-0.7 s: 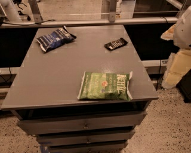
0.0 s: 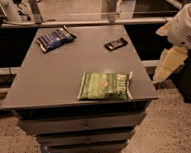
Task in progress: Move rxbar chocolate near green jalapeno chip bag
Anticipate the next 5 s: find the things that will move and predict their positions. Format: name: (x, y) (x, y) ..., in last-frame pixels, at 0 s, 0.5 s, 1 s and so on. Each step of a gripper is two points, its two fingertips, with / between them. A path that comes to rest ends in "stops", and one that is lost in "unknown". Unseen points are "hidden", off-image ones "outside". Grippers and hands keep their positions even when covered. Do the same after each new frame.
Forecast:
robot gripper with yellow fingers: (156, 80)/(157, 32) (140, 69)/(145, 28) (126, 61)/(135, 27) (116, 55)/(128, 29) (110, 51)/(125, 32) (111, 52)/(125, 34) (112, 52)/(124, 37) (113, 51)/(123, 39) (117, 49)/(121, 41) (120, 46)/(120, 43) (120, 46)/(121, 43)

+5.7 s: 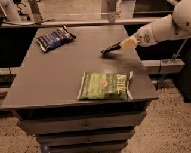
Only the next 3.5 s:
black rxbar chocolate bar: (113, 48) (100, 58) (88, 67) (82, 71) (79, 74) (79, 75) stops
robot gripper with yellow fingers: (121, 46)/(121, 44) (108, 56)/(108, 54) (96, 65)/(96, 62) (90, 69)/(91, 65) (87, 71)/(88, 68) (90, 79)/(90, 62) (99, 75)/(100, 53) (110, 65)/(115, 41)

